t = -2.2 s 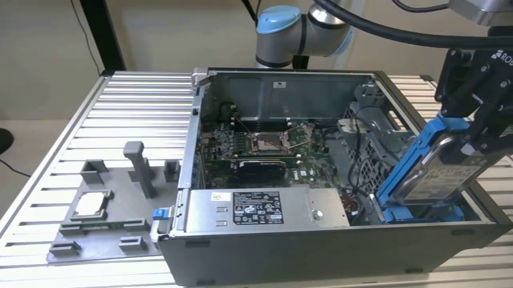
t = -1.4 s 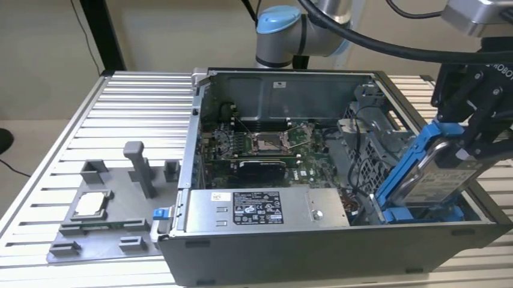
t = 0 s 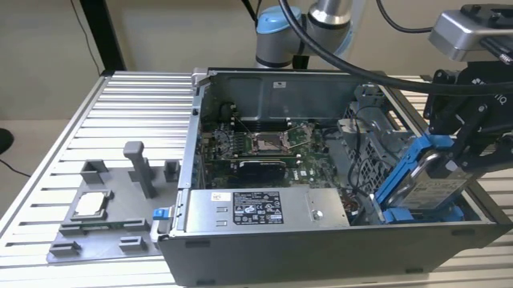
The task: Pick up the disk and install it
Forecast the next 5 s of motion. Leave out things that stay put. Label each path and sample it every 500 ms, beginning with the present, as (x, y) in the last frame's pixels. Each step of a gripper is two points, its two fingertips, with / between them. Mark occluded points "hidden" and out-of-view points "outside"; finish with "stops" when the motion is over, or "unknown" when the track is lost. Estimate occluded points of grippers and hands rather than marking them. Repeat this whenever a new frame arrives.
hard disk in blue caddy: (424, 179) (415, 191) (407, 202) (403, 206) stops
gripper: (435, 163)/(435, 163) (435, 163)/(435, 163) (424, 132)/(461, 186) (424, 132)/(461, 186) (424, 133)/(462, 186) (424, 133)/(462, 186) (424, 133)/(462, 187) (424, 133)/(462, 187) (426, 133)/(464, 187) (426, 135)/(464, 188) (424, 135)/(459, 185)

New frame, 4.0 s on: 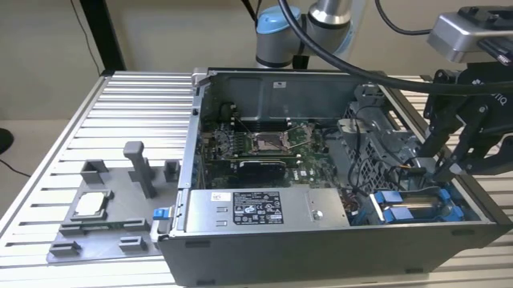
gripper: (426, 133)/(464, 187) (426, 135)/(464, 188) (424, 135)/(459, 185) (418, 131)/(452, 179) (415, 130)/(447, 177) (414, 134)/(445, 180) (412, 138)/(441, 184) (410, 142)/(439, 188) stops

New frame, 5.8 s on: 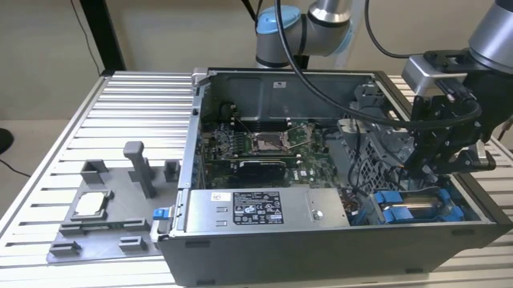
black power cable connector: (414, 173) (414, 173) (414, 173) (413, 173) (413, 173) (413, 173) (413, 174) (415, 175) (418, 177) (421, 179) (423, 182)
gripper: (418, 169)/(418, 169) (418, 169)/(418, 169) (417, 168)/(417, 168) (416, 167)/(416, 167) (417, 169)/(417, 169) (417, 170)/(417, 170) (417, 170)/(417, 170) (420, 170)/(420, 170) (423, 171)/(423, 171) (427, 174)/(427, 174) (427, 178)/(427, 178)

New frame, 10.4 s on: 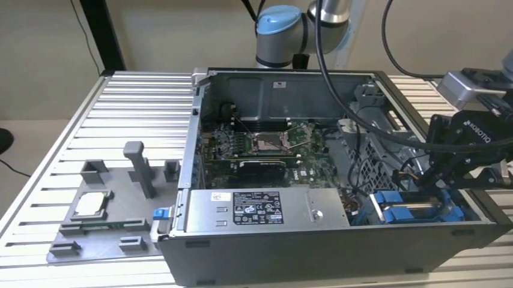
gripper: (429, 185)/(429, 185) (429, 186)/(429, 186) (428, 187)/(428, 187) (427, 188)/(427, 188) (426, 189)/(426, 189) (426, 189)/(426, 189) (426, 189)/(426, 189) (426, 189)/(426, 189) (427, 188)/(427, 188) (433, 180)/(433, 180) (438, 175)/(438, 175)

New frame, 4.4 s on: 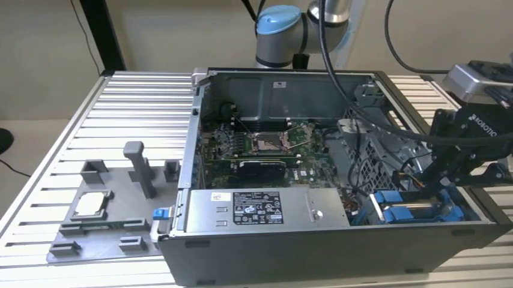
gripper: (432, 182)/(432, 182) (438, 175)/(438, 175) (439, 174)/(439, 174) (439, 174)/(439, 174) (440, 173)/(440, 173) (440, 173)/(440, 173) (441, 173)/(441, 173) (446, 174)/(446, 174) (452, 174)/(452, 174) stops

